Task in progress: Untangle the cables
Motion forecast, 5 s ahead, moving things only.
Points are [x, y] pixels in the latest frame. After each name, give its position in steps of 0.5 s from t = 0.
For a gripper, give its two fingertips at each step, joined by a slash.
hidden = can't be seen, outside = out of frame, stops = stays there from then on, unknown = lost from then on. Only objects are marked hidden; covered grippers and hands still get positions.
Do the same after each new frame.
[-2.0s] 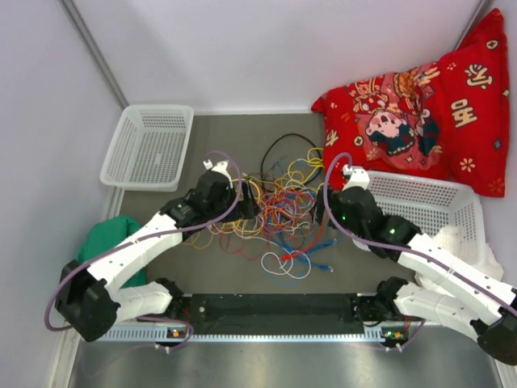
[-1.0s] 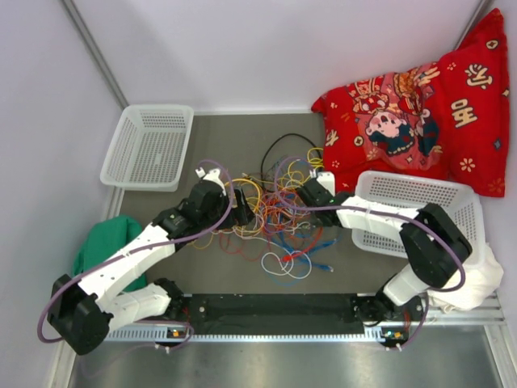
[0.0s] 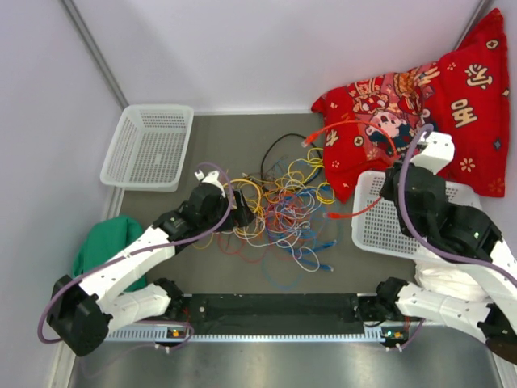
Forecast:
thick red network cable: [364, 162] [343, 192] [333, 198] [313, 199] [303, 188] [304, 188] [310, 197] [371, 179] [399, 194] [409, 204] [414, 213]
robot's left gripper: [230, 221]/[254, 216] [230, 223]/[254, 218] [231, 230]/[254, 224] [264, 228]/[280, 235] [287, 238]/[299, 258] [293, 244]/[293, 244] [278, 223]/[278, 223] [256, 222]/[256, 222] [255, 224]/[255, 224] [255, 226]/[255, 226] [257, 229]/[257, 229]
robot's right gripper: [390, 168]/[390, 168] [374, 181]/[374, 181] [363, 186]/[363, 186] [336, 191]/[336, 191] [327, 180]/[327, 180] [329, 180]/[329, 180] [335, 192]/[335, 192] [390, 166]/[390, 166] [423, 207]/[423, 207] [429, 224]/[429, 224] [429, 234]/[429, 234]

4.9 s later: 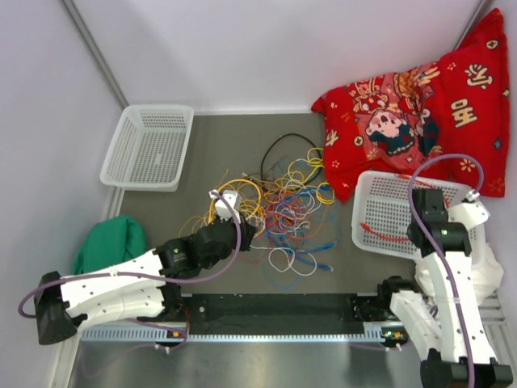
thick red network cable: [414, 210] [416, 223] [418, 229] stops
thin orange wire: [296, 215] [296, 215] [296, 215] [296, 215] [296, 215] [294, 211] [294, 175] [293, 191] [292, 194] [292, 202] [269, 198]
thin orange wire: [276, 204] [276, 204] [276, 204] [276, 204] [276, 204] [278, 202] [288, 172] [286, 186] [286, 189] [284, 194] [249, 198]
thin red wire: [279, 213] [279, 213] [279, 213] [279, 213] [279, 213] [279, 214] [285, 185] [286, 199] [286, 202] [284, 207] [274, 207]
robot's left gripper: [256, 228]/[256, 228] [259, 231]/[259, 231] [256, 224]/[256, 224] [248, 220]/[248, 220] [245, 221]/[245, 221] [225, 208]/[254, 210] [215, 184]/[244, 185] [234, 177]/[261, 186] [249, 173]/[273, 182] [275, 181]/[275, 181] [215, 170]/[215, 170]
robot's right gripper: [430, 234]/[430, 234] [414, 219]/[431, 241] [324, 198]/[350, 202] [278, 201]/[302, 197] [280, 205]/[292, 203] [285, 197]/[285, 197] [303, 140]/[303, 140] [299, 170]/[299, 170] [297, 173]/[297, 173] [297, 177]/[297, 177] [304, 183]/[304, 183]

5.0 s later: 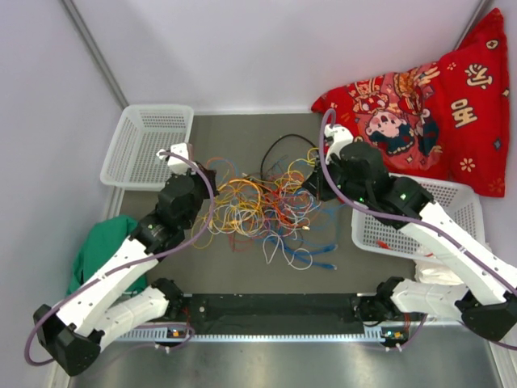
thin orange wire: [267, 198] [267, 205] [267, 218] [267, 218] [267, 218] [267, 217] [278, 176] [288, 185] [299, 193] [307, 172] [343, 179]
thin orange wire: [246, 198] [247, 204] [249, 215] stops
thin red wire: [273, 207] [269, 211] [260, 220] stops
robot's left gripper: [213, 170]/[213, 170] [220, 175]/[223, 174] [219, 177]/[240, 175] [214, 198]/[236, 194] [199, 207]/[222, 199] [195, 208]/[217, 200] [212, 196]/[232, 191] [245, 175]/[260, 181] [266, 187]/[267, 188] [260, 119]/[260, 119] [269, 175]/[278, 175]
robot's right gripper: [304, 184]/[304, 184] [304, 185]/[305, 185] [295, 189]/[304, 186] [267, 223]/[283, 215] [243, 238]/[258, 224] [246, 218]/[246, 218] [299, 127]/[299, 127] [306, 146]/[306, 146] [317, 146]/[317, 146] [346, 145]/[346, 145] [357, 139]/[357, 139]

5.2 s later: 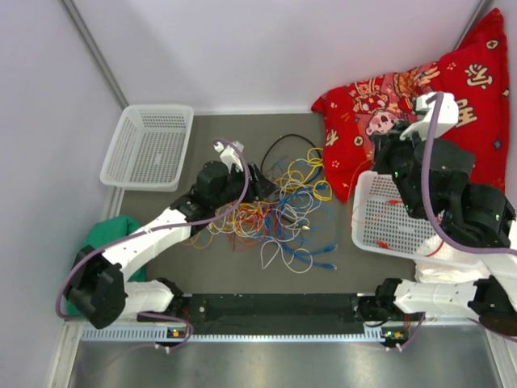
thin orange wire: [368, 194] [410, 184] [406, 216] [399, 222] [394, 226] stops
thin orange wire: [249, 212] [249, 212] [249, 212] [249, 212] [249, 212] [249, 212] [250, 208] [277, 164] [286, 169] [287, 176] [288, 177]
thin red wire: [258, 218] [258, 218] [258, 218] [258, 218] [258, 218] [258, 218] [260, 215] [264, 175] [274, 182] [278, 190] [279, 190]
robot's left gripper: [265, 188]/[278, 186] [243, 199]/[257, 196] [241, 218]/[255, 214] [240, 220]/[254, 215] [239, 221]/[252, 216] [221, 217]/[236, 212] [215, 218]/[231, 213] [210, 204]/[224, 199] [220, 181]/[234, 180] [276, 185]/[283, 192] [298, 205]/[301, 210]
robot's right gripper: [377, 134]/[377, 134] [460, 132]/[460, 132] [453, 145]/[453, 145] [417, 177]/[418, 178] [357, 169]/[381, 177] [268, 208]/[287, 202] [261, 211]/[262, 210] [275, 138]/[275, 138] [293, 154]/[293, 154] [292, 159]/[292, 159] [290, 161]/[290, 161]

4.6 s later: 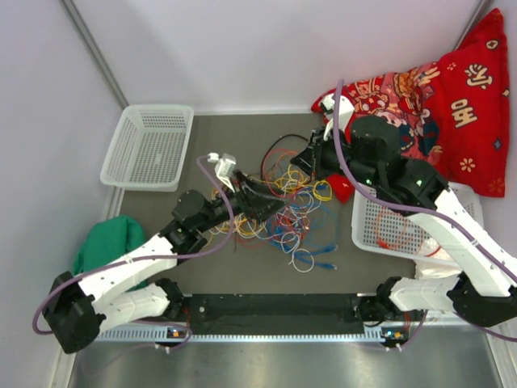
thin orange wire: [287, 176] [288, 177] [323, 172] [418, 159] [467, 153] [430, 164] [412, 200] [393, 216] [389, 223] stops
thin red wire: [279, 191] [279, 190] [270, 193] [254, 203] [249, 210] stops
robot's left gripper: [283, 191]/[289, 200] [299, 207]/[299, 207] [232, 187]/[232, 187] [210, 210]/[210, 210] [211, 214]/[211, 214] [214, 217]/[214, 217] [216, 220]/[216, 220] [217, 223]/[217, 223] [219, 224]/[219, 224] [231, 207]/[231, 207] [229, 185]/[229, 185]
robot's right gripper: [292, 159]/[292, 159] [290, 161]/[290, 161] [329, 132]/[329, 132] [447, 97]/[447, 97] outside [484, 95]/[484, 95] [456, 103]/[456, 103] [412, 160]/[412, 160] [380, 181]/[408, 193] [286, 189]/[311, 184] [236, 215]/[252, 202]

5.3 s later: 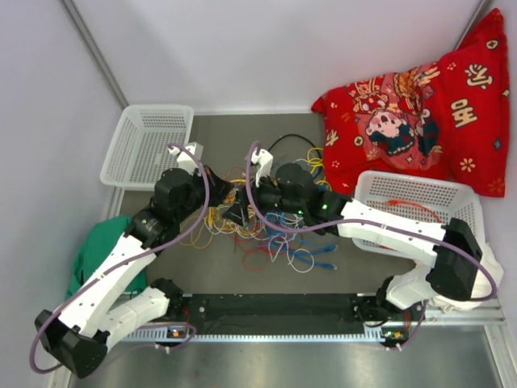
thin red wire: [246, 202] [246, 200] [306, 138] [375, 164] [401, 181] [404, 194] [407, 209] [399, 221] [397, 227] stops
robot's left gripper: [232, 184]/[232, 184] [228, 185]/[231, 185] [201, 191]/[225, 184] [211, 199]/[232, 193] [246, 193]/[262, 195] [250, 197]/[266, 201] [233, 201]/[251, 204] [234, 208]/[252, 209] [234, 211]/[252, 212] [233, 214]/[252, 212] [226, 216]/[246, 214]
robot's right gripper: [223, 214]/[239, 199] [227, 203]/[227, 203] [289, 117]/[289, 117] [398, 87]/[398, 87] [431, 88]/[431, 88] [413, 101]/[413, 101] [431, 109]/[431, 109] [408, 164]/[408, 164] [362, 164]/[387, 172] [283, 207]/[305, 202] [264, 233]/[281, 226]

